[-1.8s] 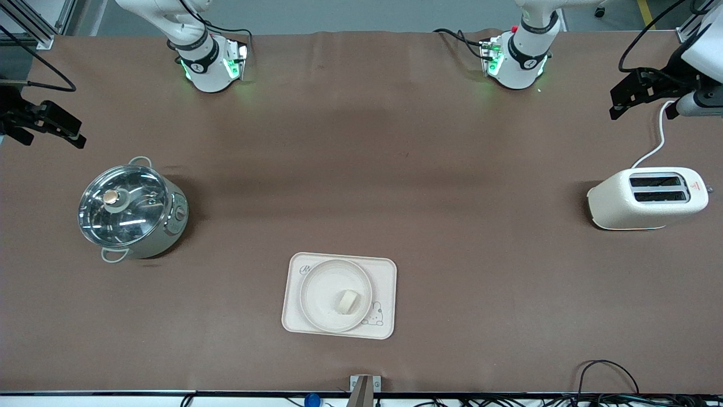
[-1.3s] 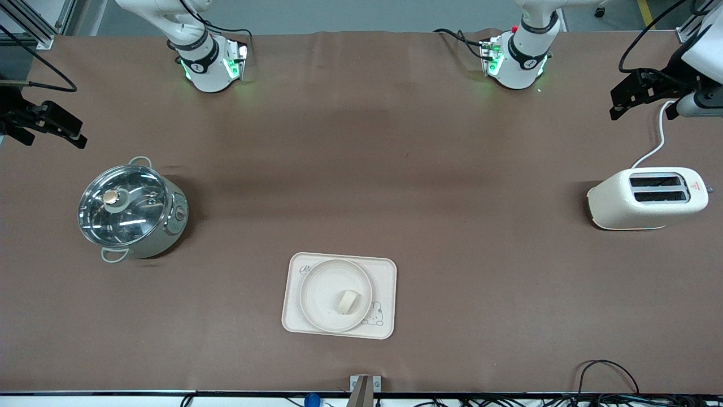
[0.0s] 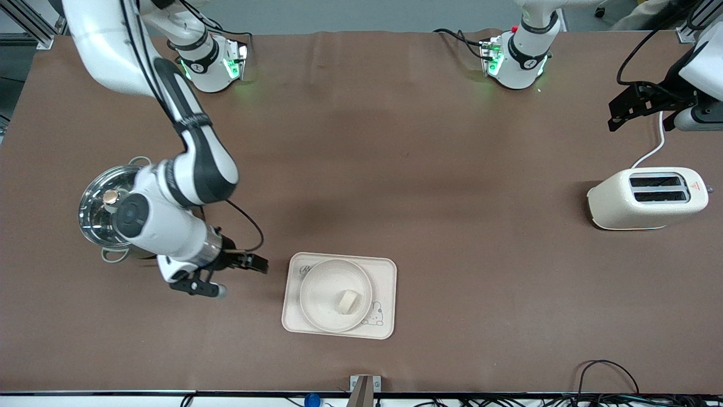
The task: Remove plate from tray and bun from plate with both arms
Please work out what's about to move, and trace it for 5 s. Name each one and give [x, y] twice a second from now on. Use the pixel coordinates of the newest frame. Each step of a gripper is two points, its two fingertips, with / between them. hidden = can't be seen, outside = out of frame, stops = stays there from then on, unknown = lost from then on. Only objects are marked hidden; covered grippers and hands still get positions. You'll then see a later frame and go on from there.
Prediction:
round white plate: [336, 295] [336, 295] [336, 295] [335, 296] [343, 262] [351, 229] [354, 214] stops
small white bun: [348, 301] [348, 301] [348, 301] [347, 301] [355, 268] [363, 236] [366, 220] [365, 219] hidden hidden hidden
robot's left gripper: [611, 128]/[662, 128] [611, 130]/[661, 130] [611, 130]/[661, 130] [611, 130]/[662, 130] [612, 130]/[662, 130] [610, 132]/[660, 132] [565, 154]/[610, 151] [478, 197]/[514, 186] [384, 216]/[413, 201] [348, 219]/[377, 212] [348, 214]/[372, 212]
robot's right gripper: [235, 265]/[265, 269] [283, 284]/[311, 287] [290, 293]/[308, 295] [300, 296]/[302, 296] [309, 287]/[311, 287] [323, 231]/[324, 231] [316, 215]/[323, 215] [295, 206]/[324, 207] [159, 203]/[197, 205] [61, 170]/[104, 172] [27, 124]/[74, 127]

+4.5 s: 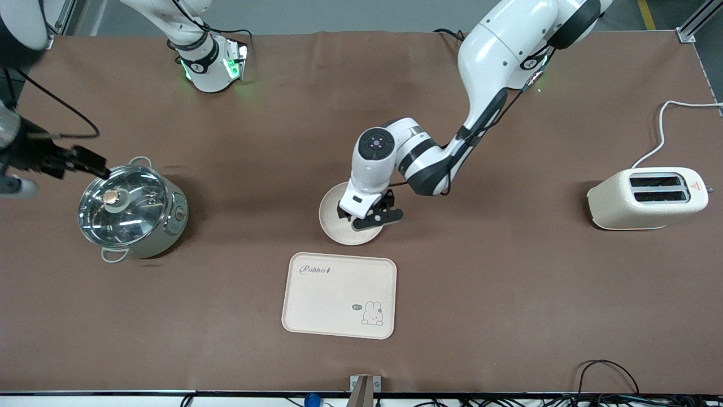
robot's left gripper: [348, 219]/[377, 212] [347, 214]/[373, 212] [350, 216]/[372, 215] [353, 218]/[370, 217] [356, 220]/[366, 219] [356, 218]/[367, 217] [464, 246]/[476, 241] [523, 256]/[533, 249] [515, 256]/[536, 242] [524, 262]/[555, 246] [576, 220]/[620, 208]
robot's right gripper: [64, 174]/[107, 175] [27, 123]/[75, 126] [33, 130]/[80, 132] [35, 133]/[81, 135] [37, 136]/[84, 137] [42, 136]/[89, 137] [42, 136]/[89, 137] [43, 137]/[90, 137] [50, 137]/[97, 137] [52, 137]/[100, 136] [45, 137]/[92, 137]

